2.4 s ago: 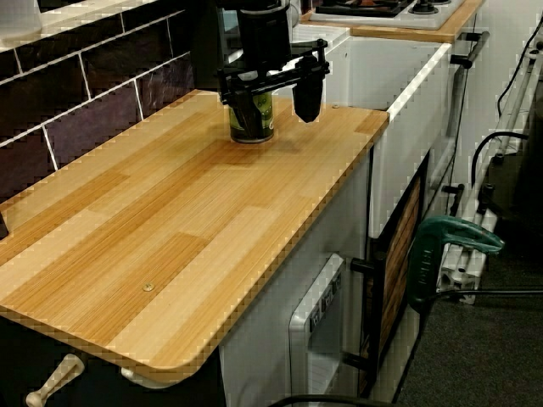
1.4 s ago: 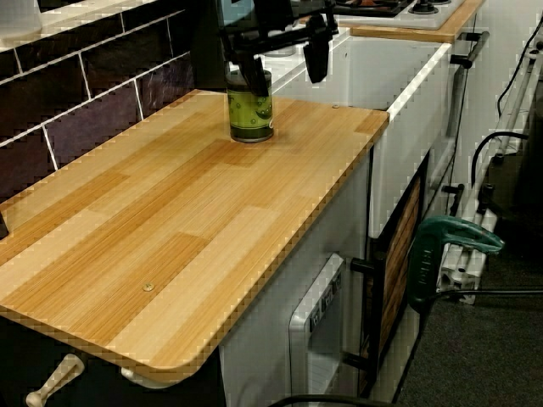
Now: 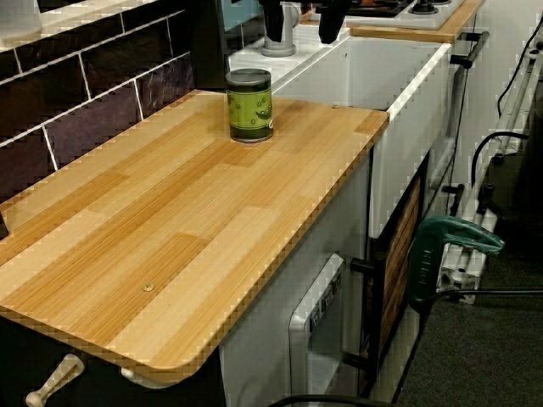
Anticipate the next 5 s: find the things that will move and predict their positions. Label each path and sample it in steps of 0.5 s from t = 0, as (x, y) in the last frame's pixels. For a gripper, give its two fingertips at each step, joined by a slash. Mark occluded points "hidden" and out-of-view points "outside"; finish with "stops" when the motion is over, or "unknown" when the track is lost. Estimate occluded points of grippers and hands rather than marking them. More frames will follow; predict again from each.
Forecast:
green can of peas: (250, 106) (250, 106) (250, 106) (246, 109) (241, 112) (218, 135) (195, 159) (177, 177) (161, 192) (149, 203) (149, 203)
black robot gripper: (275, 41)/(327, 42) (262, 54)/(313, 59) (249, 68)/(299, 75) (232, 86)/(284, 91) (216, 105)/(270, 107) (194, 128)/(251, 131) (171, 152)/(232, 155) (157, 167)/(222, 169) (149, 178)/(218, 178) (143, 181)/(216, 177) (146, 152)/(217, 144)

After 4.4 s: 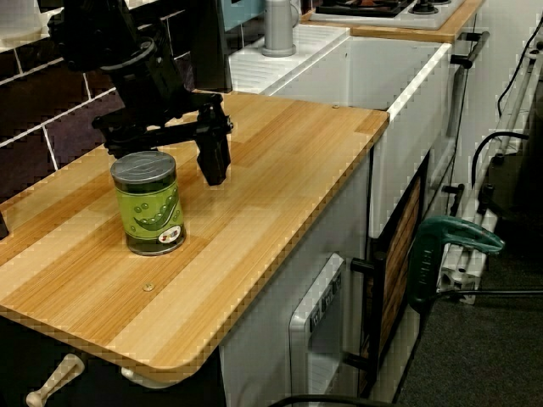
green can of peas: (149, 203) (149, 203) (149, 203) (149, 203) (149, 203) (149, 203) (149, 203) (156, 199) (192, 177) (226, 156) (258, 134)
black robot gripper: (143, 187)/(216, 184) (145, 158)/(217, 151) (148, 129)/(218, 118) (132, 128)/(207, 118) (99, 159)/(173, 160) (73, 190)/(144, 201) (75, 212)/(144, 222) (88, 224)/(154, 233) (141, 200)/(203, 205) (188, 178)/(247, 178) (229, 159)/(289, 152)

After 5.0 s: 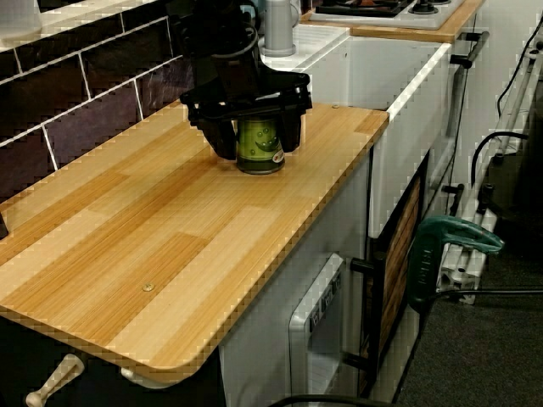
green can of peas: (258, 134) (270, 121) (281, 107) (286, 102) (286, 102) (286, 102) (285, 102) (285, 102) (284, 103) (282, 114) (269, 130)
black robot gripper: (229, 159)/(289, 152) (241, 144)/(299, 136) (254, 129)/(309, 120) (261, 97)/(316, 88) (266, 54)/(321, 46) (269, 24)/(325, 17) (270, 45)/(324, 42) (270, 66)/(323, 67) (271, 86)/(322, 92) (259, 102)/(314, 104) (242, 114)/(300, 115)

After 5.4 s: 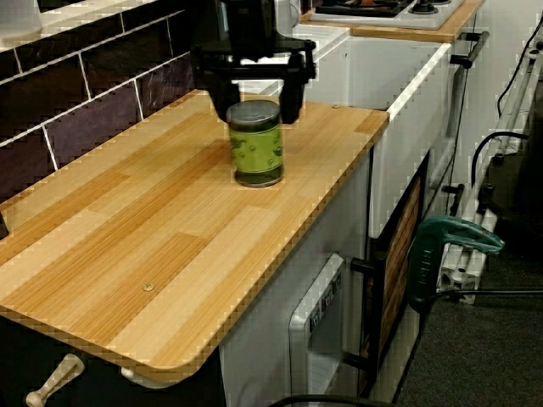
green can of peas: (256, 143) (241, 153) (225, 162) (209, 172) (206, 174) (206, 174) (206, 173) (204, 172) (203, 171) (190, 157) (177, 143)
black robot gripper: (228, 122)/(288, 123) (215, 124)/(277, 123) (202, 126)/(266, 122) (189, 128)/(254, 122) (203, 129)/(268, 119) (223, 131)/(288, 114) (234, 145)/(297, 124) (231, 178)/(289, 155) (227, 212)/(282, 187) (203, 200)/(253, 173) (178, 187)/(225, 160)

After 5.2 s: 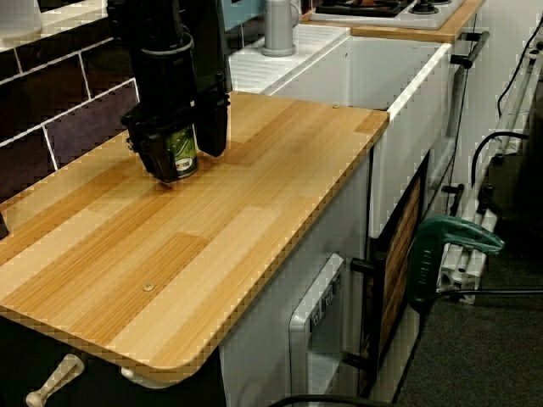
green can of peas: (171, 137) (169, 136) (166, 135) (165, 135) (165, 135) (165, 135) (165, 135) (165, 135) (174, 137) (196, 144) (214, 150)
black robot gripper: (168, 182)/(214, 155) (172, 164)/(218, 136) (176, 145)/(222, 117) (166, 120)/(211, 94) (147, 91)/(191, 68) (131, 98)/(177, 76) (125, 110)/(171, 86) (120, 123)/(167, 97) (129, 132)/(175, 106) (157, 137)/(201, 110) (178, 141)/(222, 114)

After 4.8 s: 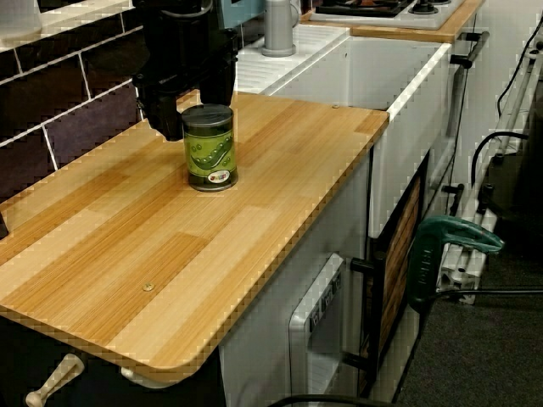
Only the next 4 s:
green can of peas: (210, 148) (221, 153) (233, 159) (246, 164) stops
black robot gripper: (174, 140)/(217, 113) (185, 144)/(228, 115) (198, 150)/(241, 120) (207, 156)/(250, 124) (192, 142)/(239, 111) (177, 133)/(228, 103) (165, 142)/(223, 116) (153, 151)/(218, 129) (145, 157)/(216, 137)

